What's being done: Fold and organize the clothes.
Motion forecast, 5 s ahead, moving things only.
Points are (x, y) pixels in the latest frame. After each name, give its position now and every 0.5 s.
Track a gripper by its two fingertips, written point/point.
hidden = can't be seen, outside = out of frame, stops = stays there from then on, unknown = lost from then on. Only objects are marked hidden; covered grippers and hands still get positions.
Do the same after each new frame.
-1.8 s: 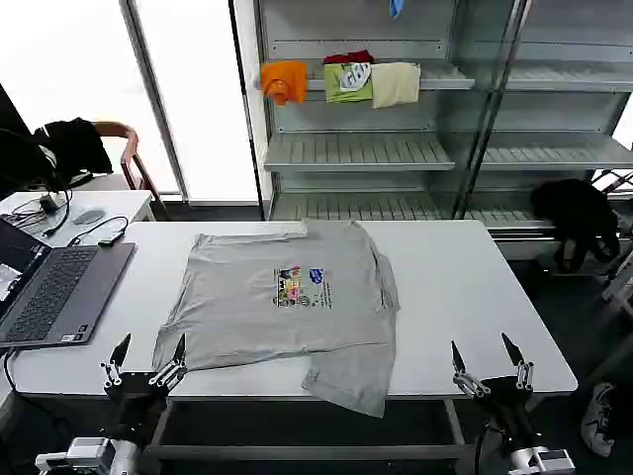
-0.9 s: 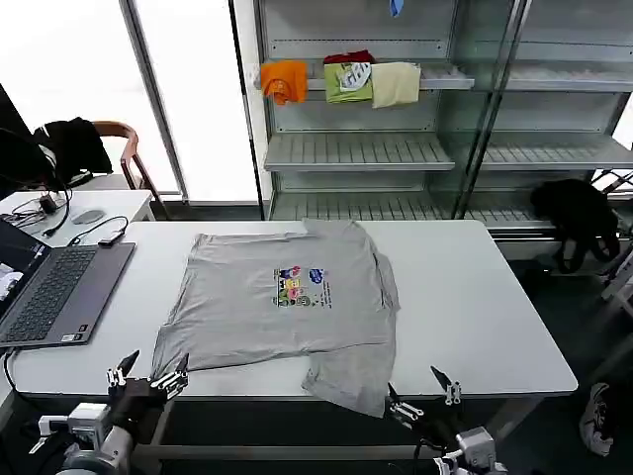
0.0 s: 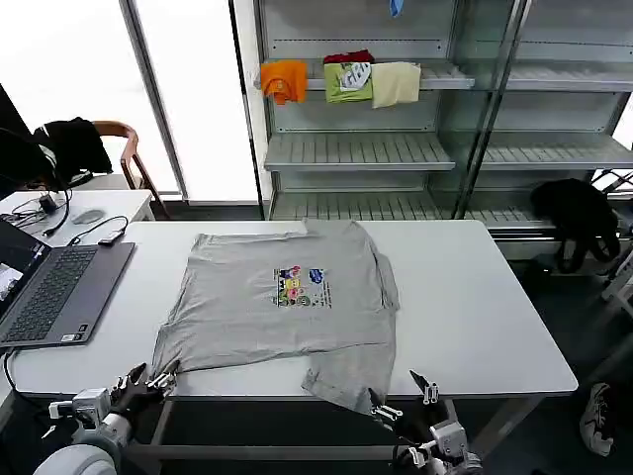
gray printed T-shirt: (290, 305) (290, 304) (290, 301) (290, 293) (290, 280) (287, 275) stops
robot's left gripper: (162, 363)/(165, 363) (166, 366)/(166, 366) (164, 348)/(164, 348) (160, 316)/(161, 316) (163, 287)/(164, 287) (172, 274)/(173, 274) (162, 280)/(195, 274) (159, 274)/(192, 269) (150, 274)/(185, 272) (164, 298)/(198, 295) (165, 307)/(189, 304)
robot's right gripper: (376, 378)/(392, 370) (379, 374)/(379, 374) (385, 346)/(385, 346) (394, 318)/(394, 318) (387, 274)/(387, 274) (370, 251)/(370, 251) (363, 251)/(368, 249) (358, 250)/(387, 239) (372, 271)/(403, 261) (372, 300)/(402, 292) (373, 294)/(387, 290)

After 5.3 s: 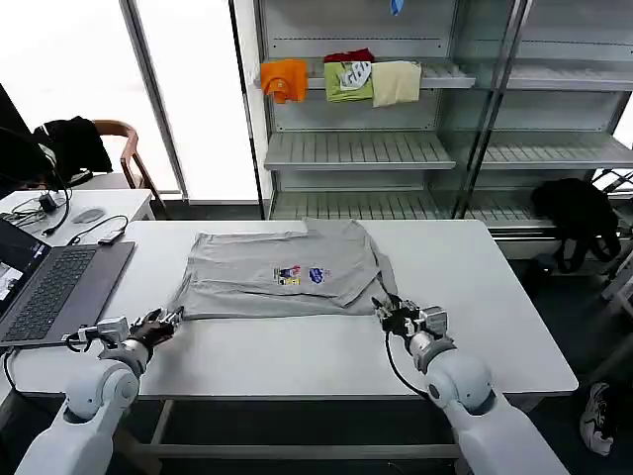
gray printed T-shirt: (286, 273) (286, 273) (286, 273) (289, 279) (294, 287) (295, 299) (296, 312) (297, 326) stops
robot's left gripper: (163, 307)/(182, 305) (157, 309)/(184, 306) (170, 310)/(170, 309) (168, 312)/(168, 312) (164, 305)/(164, 305) (163, 341)/(164, 341) (131, 371)/(173, 366) (123, 358)/(167, 353) (147, 291)/(188, 290) (160, 264)/(195, 264) (175, 266)/(206, 267)
robot's right gripper: (373, 293)/(382, 291) (371, 296)/(394, 290) (378, 296)/(378, 296) (384, 297)/(384, 297) (402, 314)/(402, 314) (410, 344)/(410, 344) (400, 366)/(433, 351) (413, 359)/(449, 345) (409, 278)/(442, 268) (365, 234)/(393, 225) (351, 235)/(375, 224)

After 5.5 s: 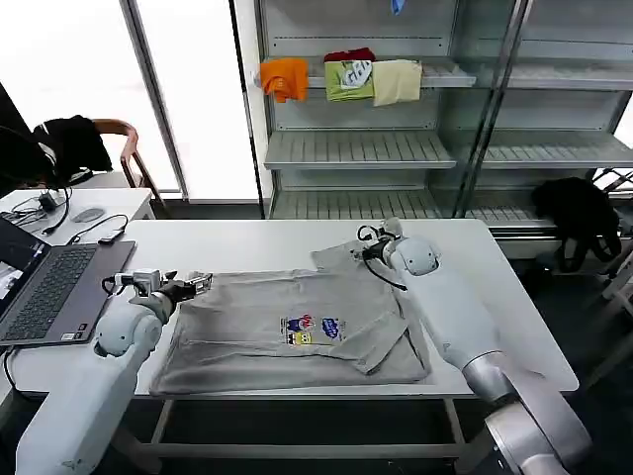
robot's left gripper: (181, 270)/(211, 271) (192, 276)/(192, 276) (192, 278)/(192, 278) (192, 260)/(192, 260) (182, 269)/(182, 269) (195, 278)/(195, 278) (202, 277)/(202, 277) (207, 276)/(207, 276) (205, 274)/(205, 274) (195, 272)/(196, 272) (189, 285)/(190, 285)
robot's right gripper: (350, 248)/(373, 237) (359, 251)/(362, 249) (358, 248)/(358, 248) (350, 227)/(350, 227) (356, 237)/(356, 237) (356, 251)/(381, 236) (350, 236)/(374, 224) (341, 242)/(341, 242) (343, 246)/(343, 246) (350, 225)/(350, 225) (360, 256)/(360, 256)

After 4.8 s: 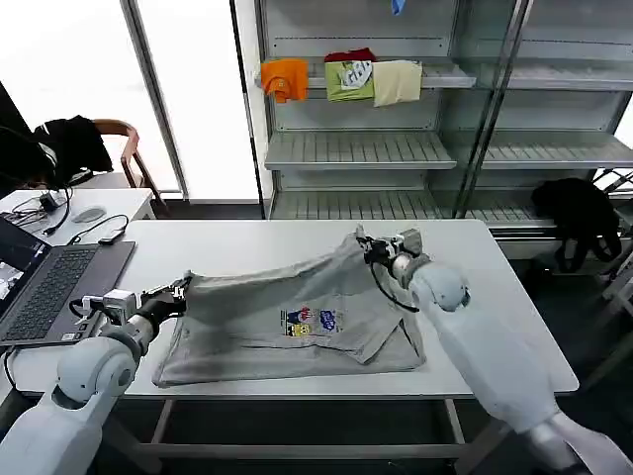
gray printed T-shirt: (296, 319) (292, 331) (294, 339) (298, 341) (300, 341) (300, 341) (300, 341) (300, 341) (296, 339) (293, 336) (230, 326)
robot's left gripper: (190, 277)/(190, 277) (179, 293)/(180, 293) (175, 308)/(194, 309) (179, 312)/(194, 314) (166, 310)/(196, 314) (163, 307)/(200, 313) (179, 325)/(215, 325) (185, 328)/(208, 324) (205, 334)/(206, 334) (204, 323)/(204, 323) (133, 291)/(133, 291)
robot's right gripper: (358, 239)/(358, 239) (358, 282)/(358, 282) (363, 314)/(363, 314) (380, 308)/(380, 308) (384, 299)/(417, 291) (409, 281)/(447, 276) (439, 298)/(478, 294) (457, 304)/(497, 299) (460, 303)/(500, 299) (460, 300)/(500, 296) (459, 295)/(499, 292)

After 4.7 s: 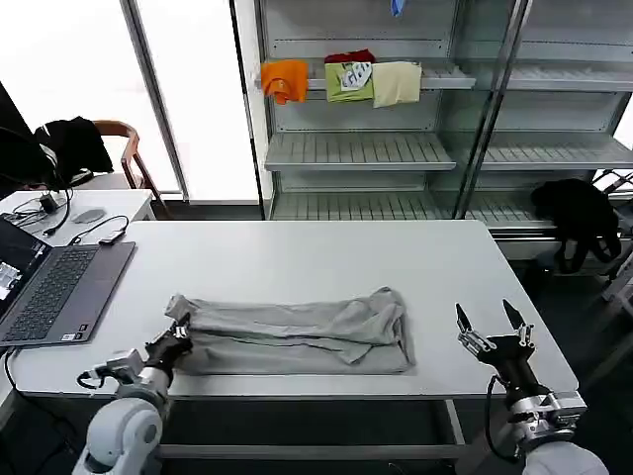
gray printed T-shirt: (292, 334) (201, 320) (212, 318) (238, 325) (240, 327) stops
robot's left gripper: (187, 313)/(187, 313) (92, 266)/(92, 266) (172, 263)/(172, 263) (253, 288)/(269, 291) (260, 290)/(293, 297) (267, 271)/(303, 281) (200, 280)/(236, 285) (178, 312)/(212, 311) (179, 322)/(200, 319) (204, 325)/(204, 325) (205, 317)/(205, 317)
robot's right gripper: (459, 298)/(500, 294) (458, 293)/(498, 290) (455, 293)/(495, 290) (449, 293)/(489, 289) (445, 294)/(485, 290) (441, 294)/(481, 290) (441, 293)/(481, 288) (443, 293)/(483, 289) (441, 293)/(481, 288) stops

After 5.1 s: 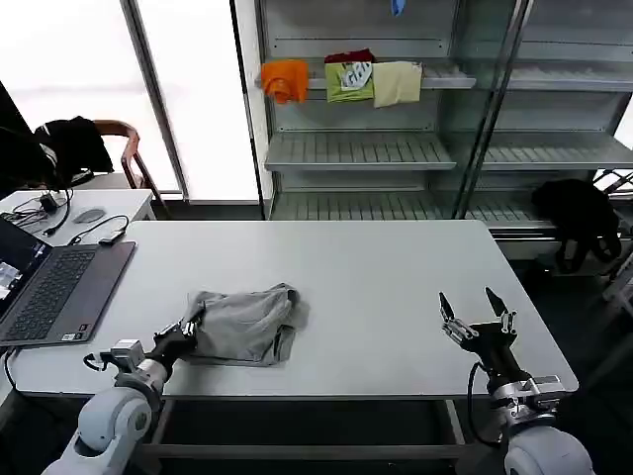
gray printed T-shirt: (244, 326) (166, 297) (157, 295) (201, 306) (219, 309) (226, 311) (226, 311) (226, 311) (230, 311) (241, 311) (290, 308)
robot's left gripper: (200, 310)/(200, 310) (130, 258)/(130, 258) (158, 255)/(159, 255) (239, 291)/(269, 306) (256, 261)/(288, 277) (216, 248)/(254, 262) (196, 259)/(237, 271) (193, 267)/(233, 277) (197, 272)/(236, 283) (197, 274)/(237, 285) (201, 276)/(240, 286)
robot's right gripper: (443, 287)/(483, 283) (441, 285)/(481, 280) (439, 286)/(478, 281) (438, 288)/(478, 283) (418, 283)/(456, 278) (350, 274)/(384, 269) (271, 307)/(303, 299) (254, 313)/(282, 306) (268, 307)/(268, 307) (288, 299)/(288, 299) (323, 285)/(355, 282)

